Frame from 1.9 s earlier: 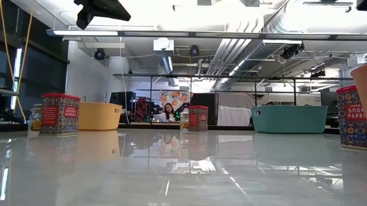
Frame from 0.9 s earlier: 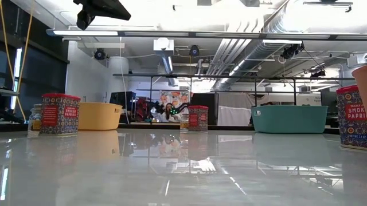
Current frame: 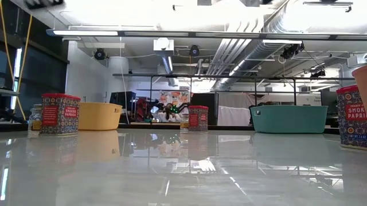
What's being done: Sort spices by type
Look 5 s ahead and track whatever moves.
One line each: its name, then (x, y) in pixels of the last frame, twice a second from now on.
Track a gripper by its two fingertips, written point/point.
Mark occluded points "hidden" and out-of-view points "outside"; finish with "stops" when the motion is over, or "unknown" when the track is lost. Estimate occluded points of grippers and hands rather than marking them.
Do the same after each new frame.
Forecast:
dark seasoning canister with yellow lid: hidden hidden hidden hidden hidden hidden (123, 102) (178, 105) stops
robot's left gripper: outside outside outside outside outside outside (134, 69)/(134, 69) (178, 64)/(178, 64) (117, 24)/(117, 24) (92, 9)/(92, 9) (92, 18)/(92, 18)
robot's right gripper: outside/(262, 5) (192, 15)/(192, 15) (188, 15)/(188, 15) (191, 18)/(191, 18) (192, 19)/(192, 19) (192, 19)/(192, 19) outside outside outside (165, 8)/(167, 29) (181, 54)/(172, 70)

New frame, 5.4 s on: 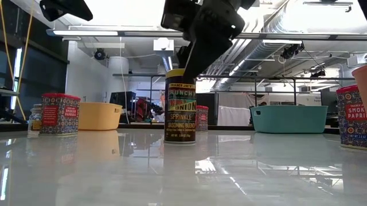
dark seasoning canister with yellow lid: (180, 106) (238, 70) (296, 35) (343, 6) hidden hidden hidden hidden hidden hidden hidden
robot's left gripper: (92, 18)/(92, 18) (93, 19)/(93, 19) (105, 22)/(105, 22) (125, 19)/(125, 19) (137, 11)/(137, 11) stops
robot's right gripper: (186, 81)/(176, 91) (183, 90)/(178, 95) (210, 19)/(205, 36) outside outside outside outside outside outside outside outside

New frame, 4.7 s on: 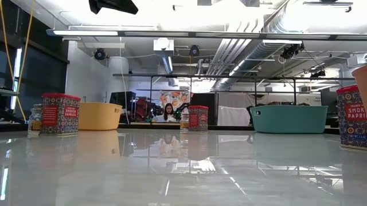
robot's left gripper: (138, 12)/(138, 12) (137, 12)/(137, 12) (137, 12)/(137, 12) (137, 12)/(137, 12) (139, 16)/(139, 16) (140, 16)/(140, 16) outside outside outside outside outside
robot's right gripper: outside outside outside outside outside outside outside (287, 42)/(302, 50) outside (349, 59)/outside (340, 94)/outside

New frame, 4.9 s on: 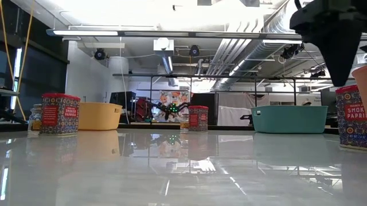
patterned paprika tin with red lid: (356, 118) (354, 118) (290, 62) (283, 78) (295, 102) (295, 112) (294, 112) hidden hidden hidden hidden
robot's left gripper: outside outside outside outside (162, 23)/(162, 23) (161, 27)/(161, 27) (160, 28)/(160, 28) (159, 29)/(159, 29) (158, 33)/(158, 33) stops
robot's right gripper: (339, 88)/outside (342, 107)/outside (277, 55)/(299, 60) (274, 74)/(287, 73) (284, 97)/(295, 96) (285, 107)/(298, 106) (284, 108)/(300, 106) (274, 95)/(293, 94) (279, 105)/(280, 105) (283, 111)/(283, 111) (293, 111)/(293, 111)

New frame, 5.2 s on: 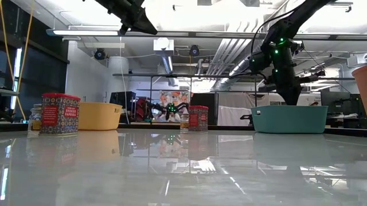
patterned paprika tin with red lid: (198, 119) (198, 119) (198, 119) (198, 119) (198, 119) (198, 119) (198, 119) (202, 119) (224, 118) (264, 119) (282, 119)
teal plastic basket: (289, 119) (289, 119) (289, 119) (285, 119) (280, 119) stops
robot's left gripper: (157, 34)/(157, 34) (157, 34)/(157, 34) (156, 35)/(156, 35) (156, 36)/(156, 36) (154, 38)/(154, 38) (155, 36)/(155, 36) (154, 37)/(154, 37) stops
robot's right gripper: (293, 111)/(293, 111) (275, 110)/(275, 110) (265, 109)/(265, 109) (252, 113)/(252, 113) (245, 94)/(245, 94) (195, 79)/(198, 81) (196, 104)/(197, 104) (202, 108)/(202, 108) (233, 108)/(233, 108) (277, 103)/(277, 103) (281, 77)/(282, 77)

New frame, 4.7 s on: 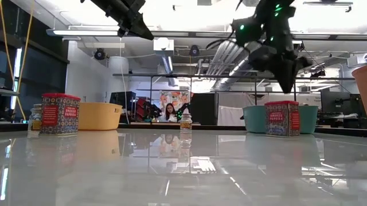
patterned paprika tin with red lid: (282, 119) (282, 119) (282, 119) (279, 109) (270, 84) (278, 94) (278, 105) hidden hidden hidden hidden
robot's right gripper: (287, 94)/(287, 94) (277, 79)/(285, 81) (272, 100)/(288, 101) (275, 118)/(289, 116) (266, 83)/(277, 85) (272, 92)/(284, 91) (271, 104)/(283, 103) (271, 107)/(287, 105) (264, 100)/(280, 99) (265, 103)/(265, 103) (265, 109)/(265, 109)

